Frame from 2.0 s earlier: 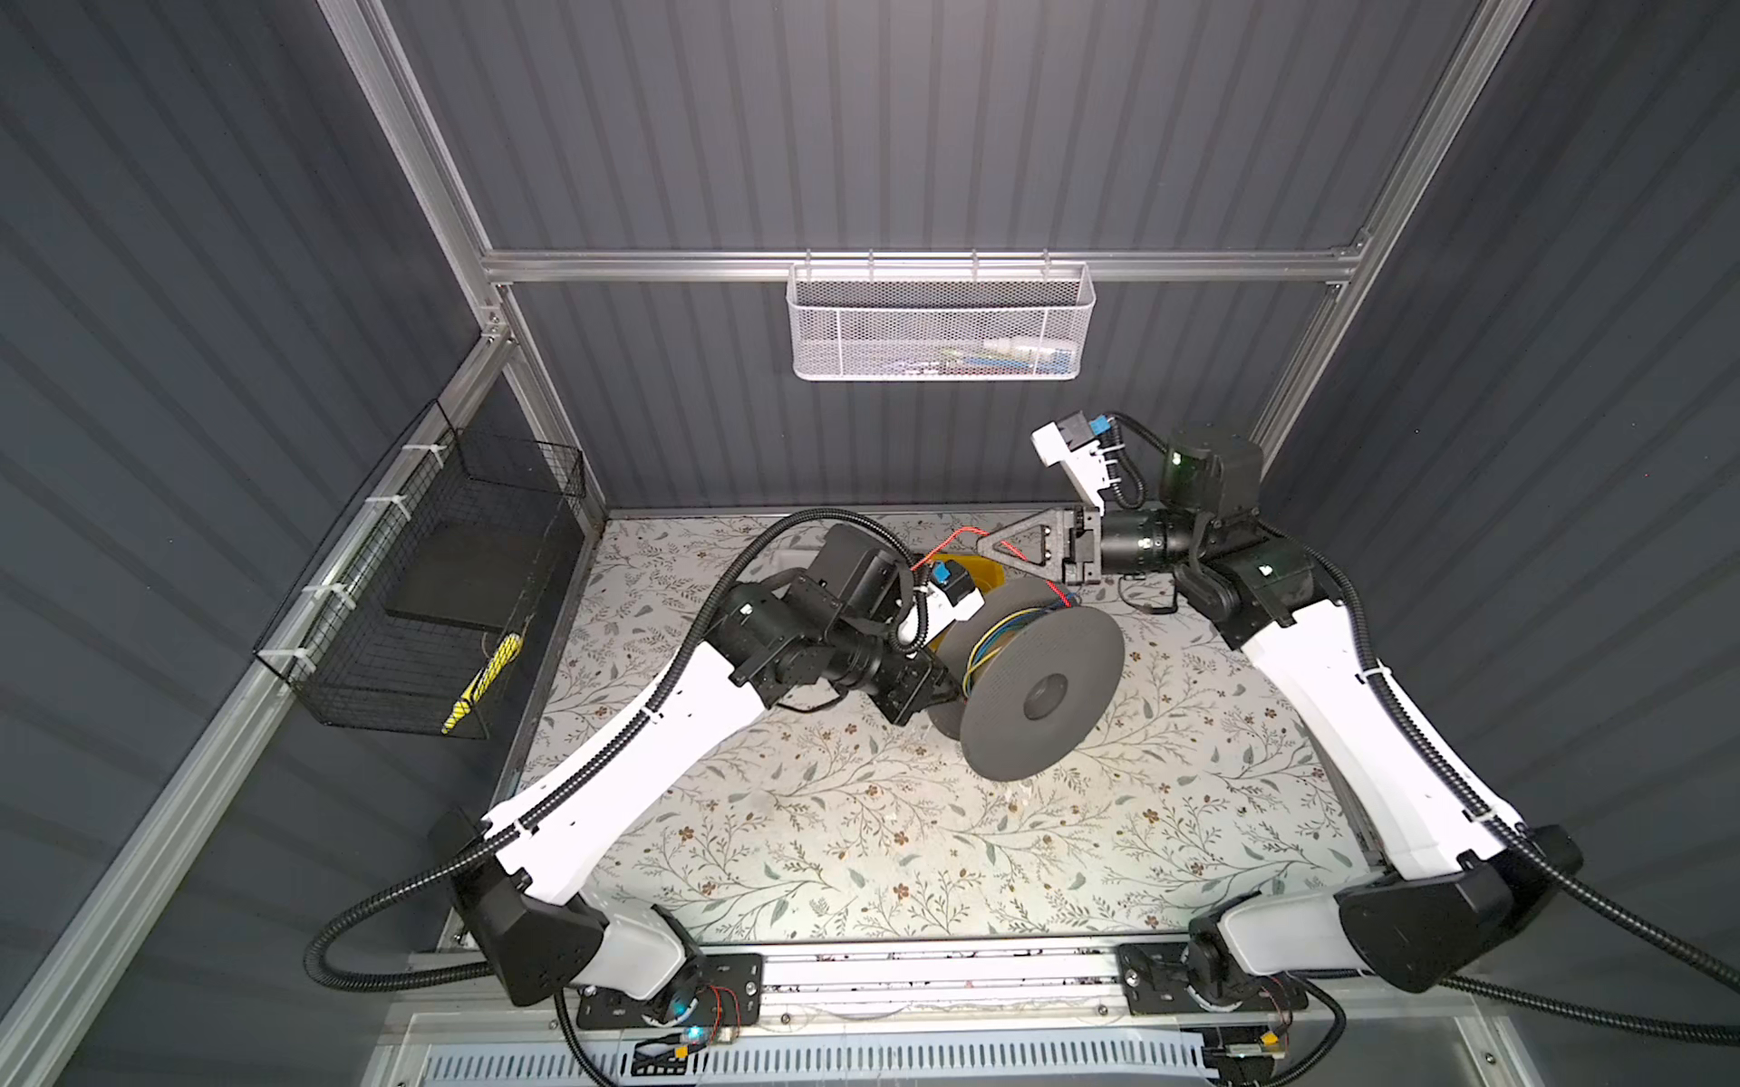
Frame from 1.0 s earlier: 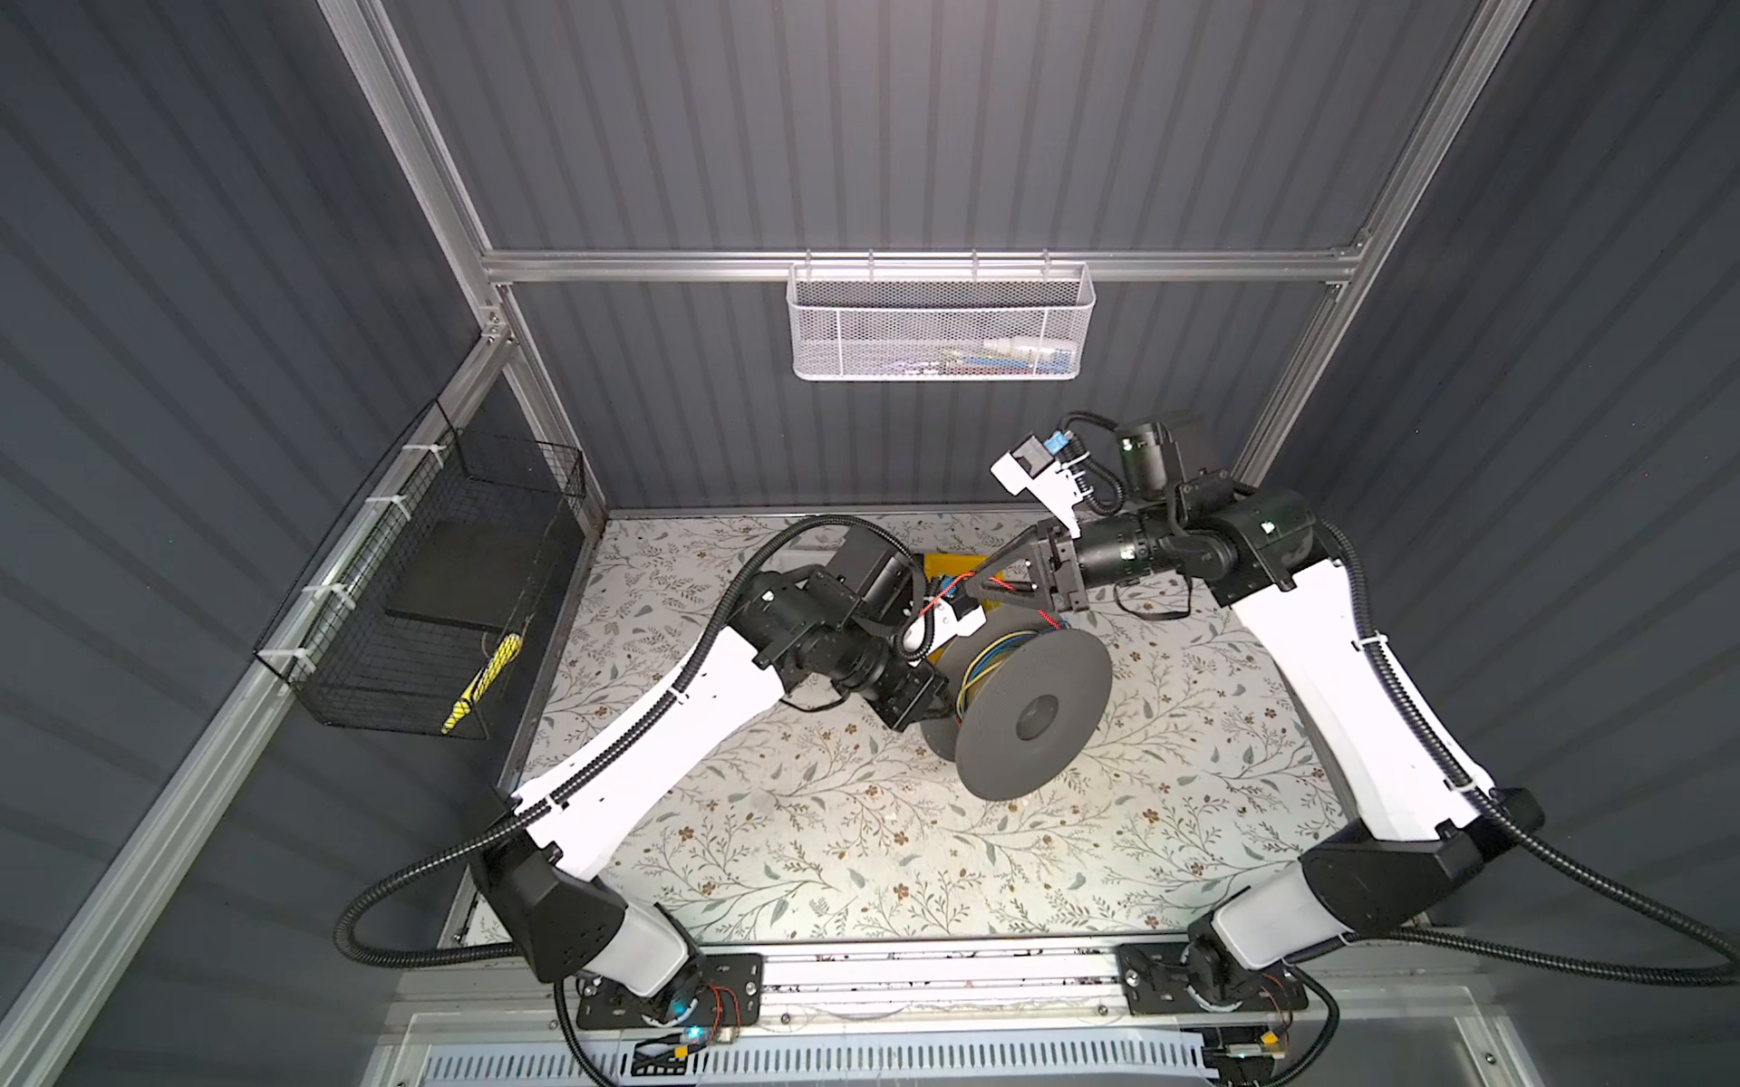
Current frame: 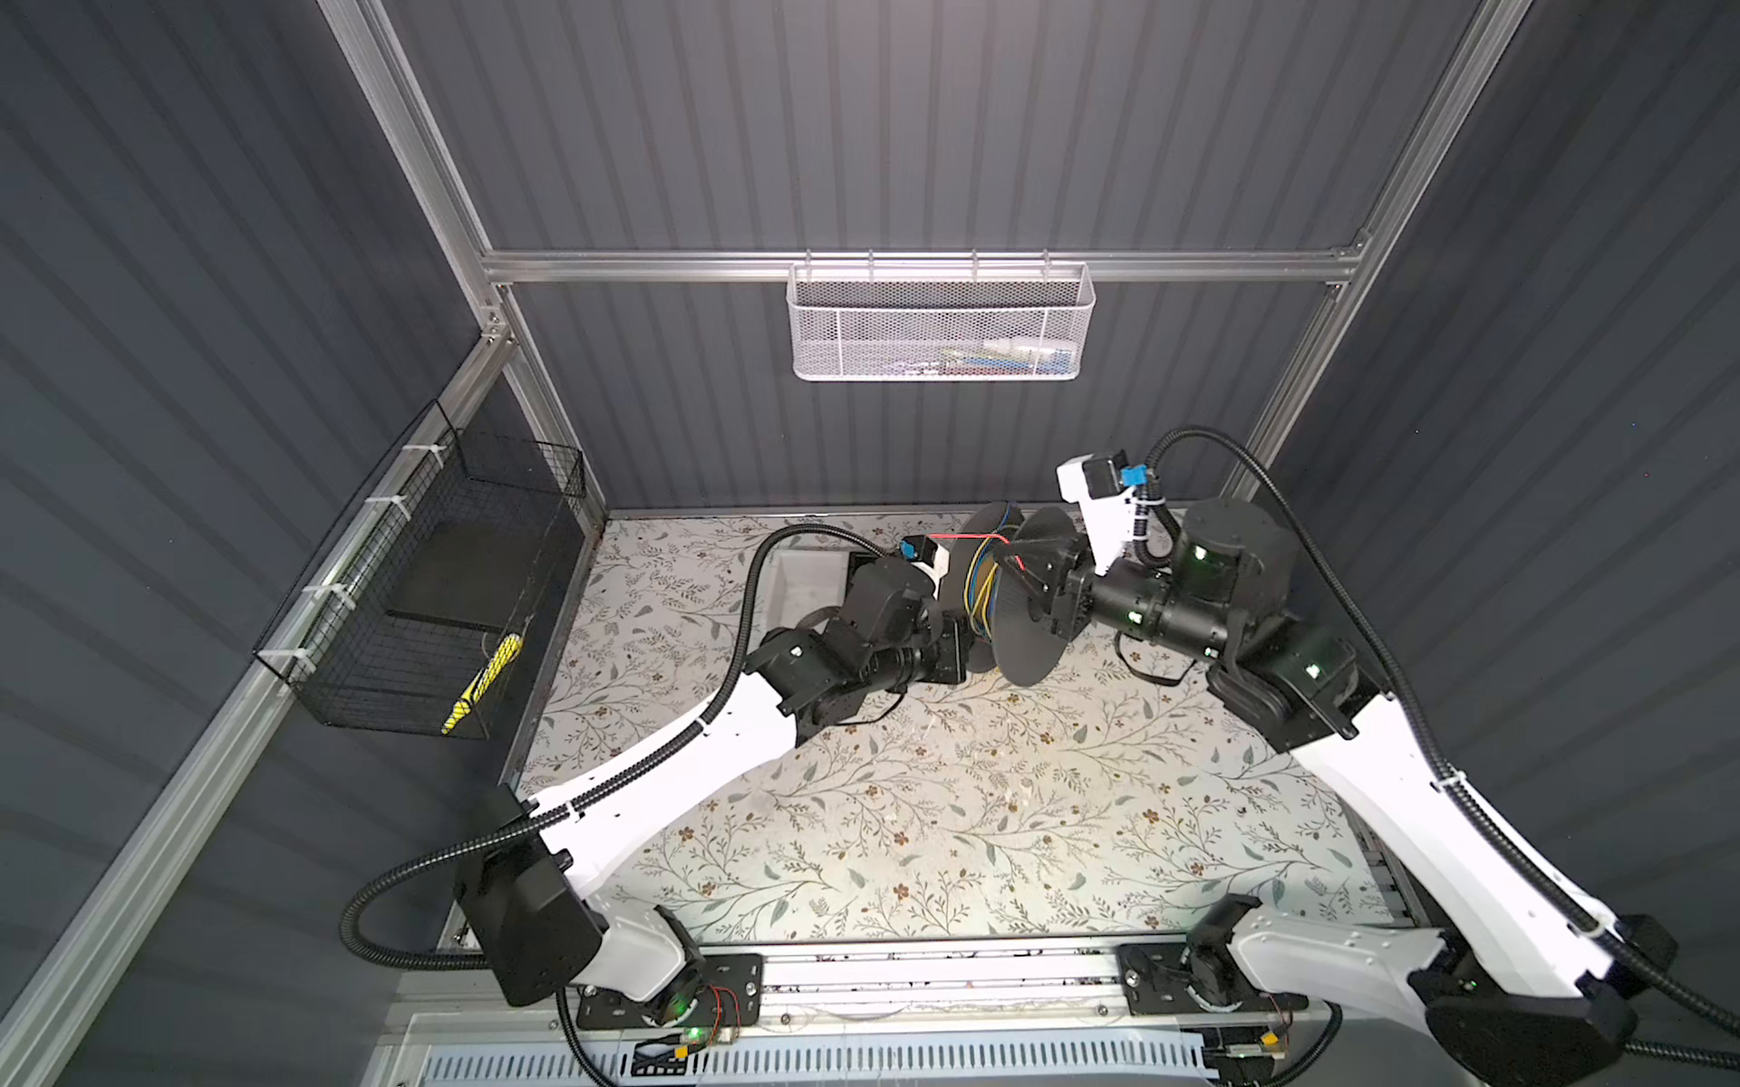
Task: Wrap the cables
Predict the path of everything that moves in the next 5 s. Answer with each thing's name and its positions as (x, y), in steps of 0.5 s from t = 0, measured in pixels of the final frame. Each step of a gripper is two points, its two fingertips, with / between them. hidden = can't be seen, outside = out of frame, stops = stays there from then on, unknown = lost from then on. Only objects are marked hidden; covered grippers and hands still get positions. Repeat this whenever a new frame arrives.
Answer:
grey cable spool: (1009, 595) (1036, 576) (1055, 563) (1011, 617) (972, 675) (966, 757) (970, 772) (965, 780) (966, 776) (984, 763) (1005, 711)
red cable: (995, 546) (1028, 565) (1041, 557) (1013, 614) (989, 664) (984, 707) (989, 718) (984, 726) (985, 727) (990, 712) (1004, 666)
robot's left gripper: (965, 633)/(968, 633) (990, 618)/(993, 617) (1007, 605)/(1011, 605) (929, 698)/(934, 698) (931, 687)/(934, 688) (919, 757)/(922, 758) (922, 768)/(925, 770) (917, 775)/(920, 778) (917, 773)/(920, 775) (918, 769)/(921, 771) (941, 751)/(943, 752)
robot's right gripper: (993, 555)/(994, 554) (1037, 587)/(1038, 587) (1054, 577)/(1055, 577) (1003, 662)/(1003, 662) (995, 693)/(1014, 675) (1037, 625)/(1056, 607) (983, 697)/(994, 685) (962, 693)/(965, 689) (964, 704)/(970, 697) (958, 699)/(958, 699) (1032, 630)/(1033, 630)

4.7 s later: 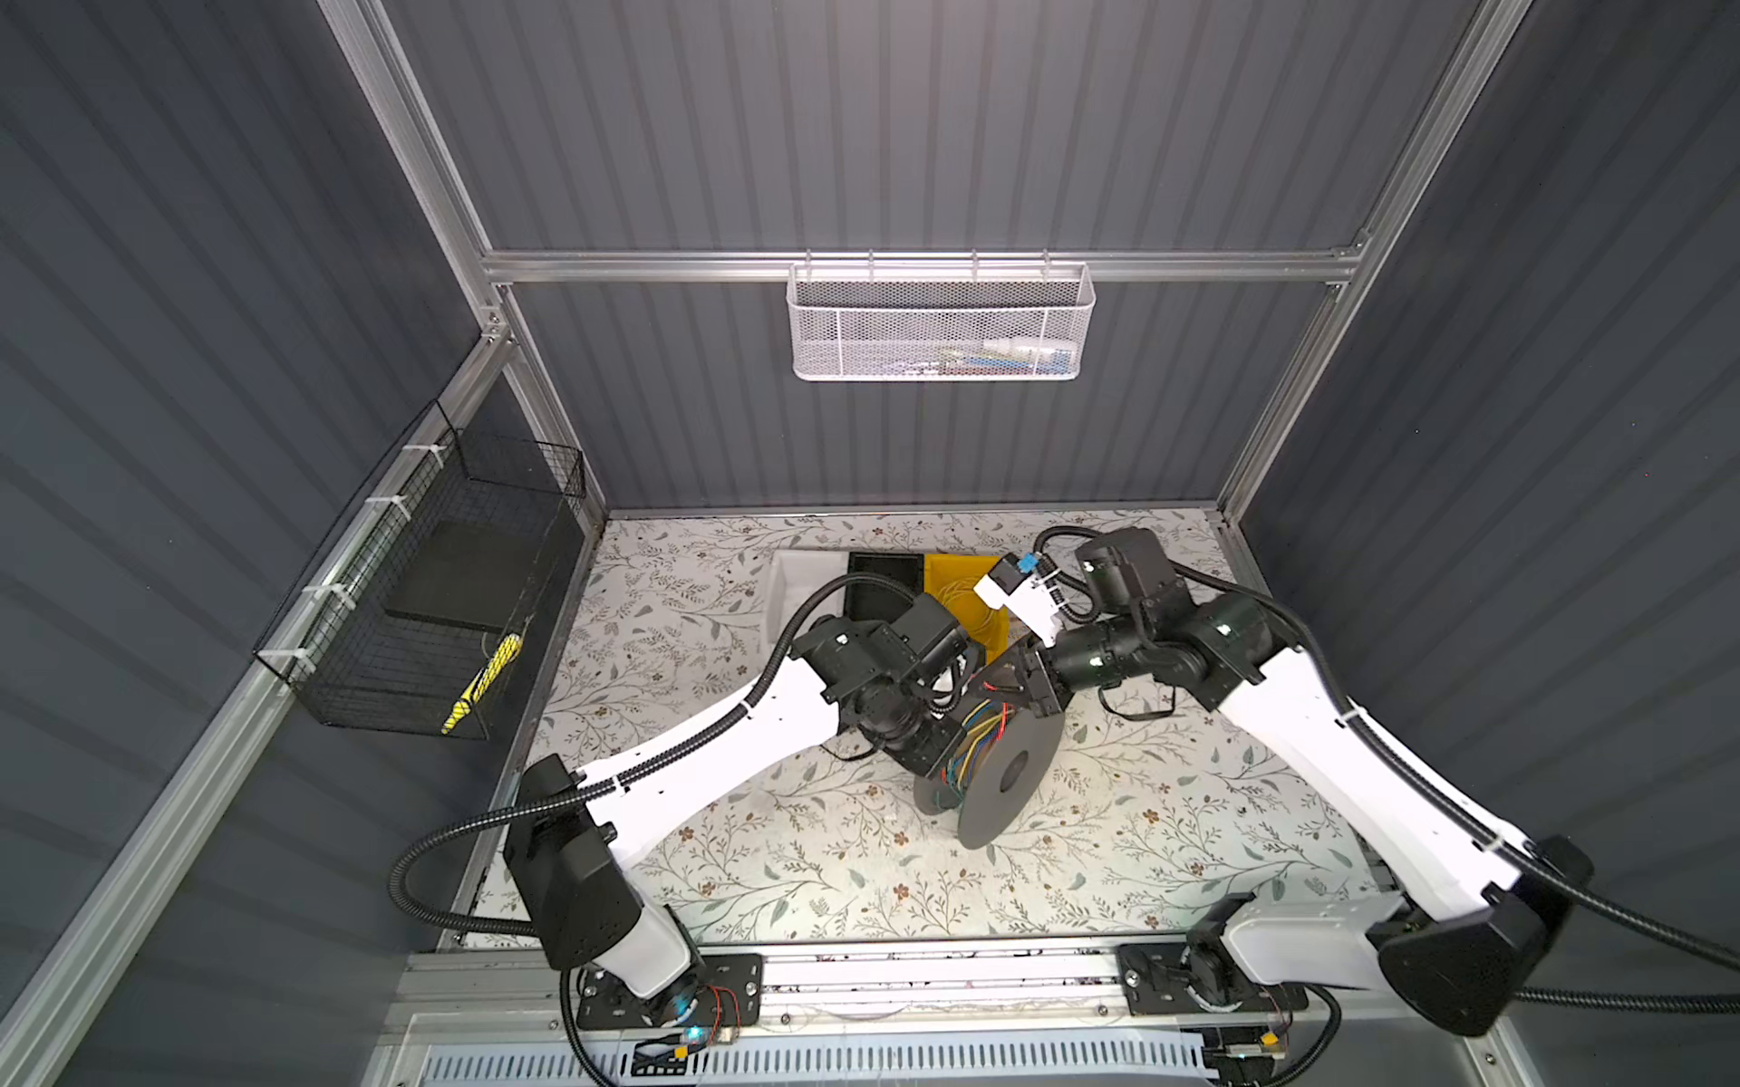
grey cable spool: (990, 758) (1012, 687) (1049, 614) (1126, 550) (1138, 557) (1147, 568) (1153, 576) (1148, 535) (1160, 534) (1145, 520) (1111, 501)
red cable: (992, 707) (1010, 646) (1045, 603) (1136, 629) (1186, 644) (1232, 644) (1243, 655) (1206, 628) (1242, 611) hidden hidden
robot's left gripper: (936, 756)/(938, 758) (932, 739)/(934, 740) (1006, 640)/(1009, 640) (1099, 601)/(1100, 600) (1105, 613)/(1106, 612) (1111, 620)/(1111, 619) (1113, 625)/(1113, 624) (1115, 592)/(1115, 591) (1127, 592)/(1127, 591) (1107, 590)/(1106, 590) (1054, 561)/(1053, 560)
robot's right gripper: (970, 686)/(971, 686) (1030, 630)/(1030, 629) (1032, 610)/(1032, 609) (1147, 638)/(1148, 638) (1196, 645)/(1197, 645) (1220, 652)/(1220, 652) (1231, 656)/(1231, 657) (1204, 629)/(1204, 629) (1247, 607)/(1247, 607) (1236, 568)/(1236, 568) (1147, 494)/(1147, 494)

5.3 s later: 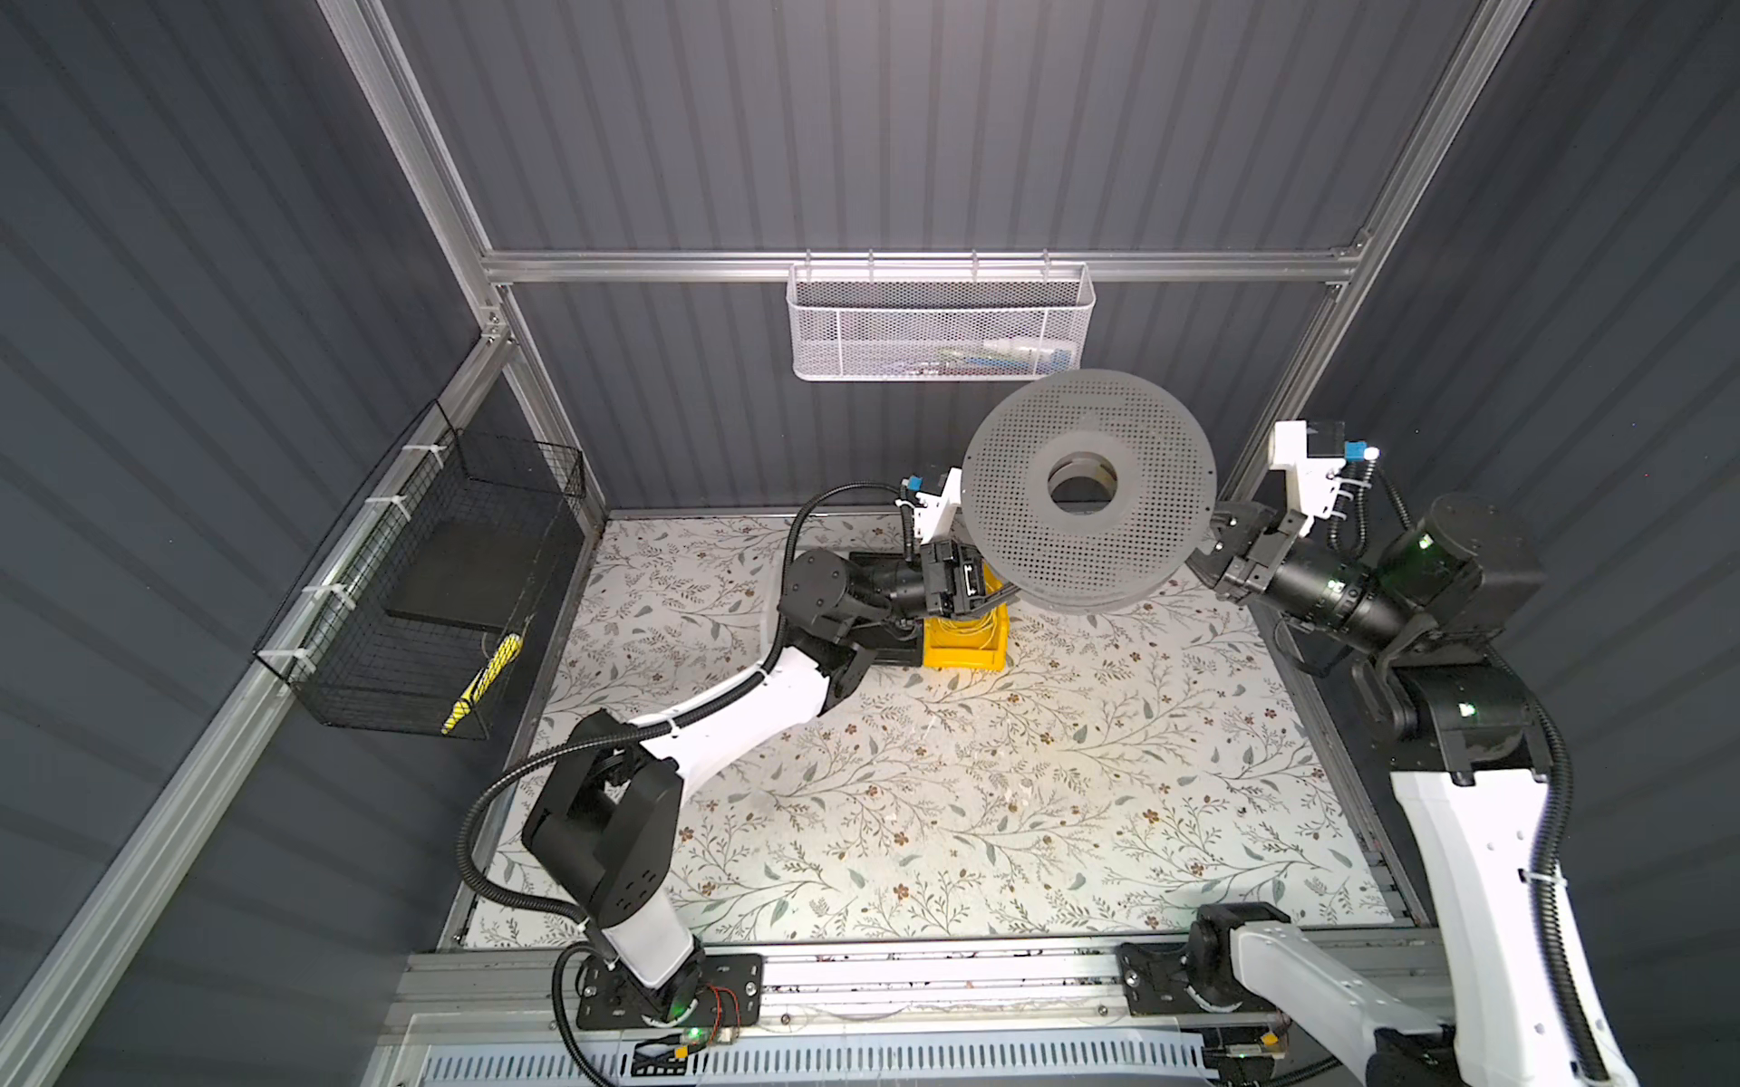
grey cable spool: (1085, 497) (1085, 495) (1066, 500) (1011, 590) (977, 677) (971, 728) (946, 747) stops
robot's left gripper: (1048, 573)/(1047, 572) (1043, 571)/(1043, 571) (1017, 567)/(1019, 567) (967, 608)/(969, 607) (946, 733)/(947, 732) (935, 771)/(936, 770) (890, 797)/(906, 793) (829, 769)/(883, 764) (702, 653)/(772, 650) (677, 679)/(742, 675) (674, 667)/(736, 661)
robot's right gripper: (1140, 513)/(1140, 514) (1130, 525)/(1130, 525) (1109, 533)/(1109, 538) (1149, 557)/(1158, 567) (1145, 583)/(1162, 592) (1114, 595)/(1133, 604) (1115, 589)/(1134, 597) (1120, 587)/(1164, 598) (1139, 639)/(1208, 636) (1133, 670)/(1196, 674) (1138, 641)/(1200, 645)

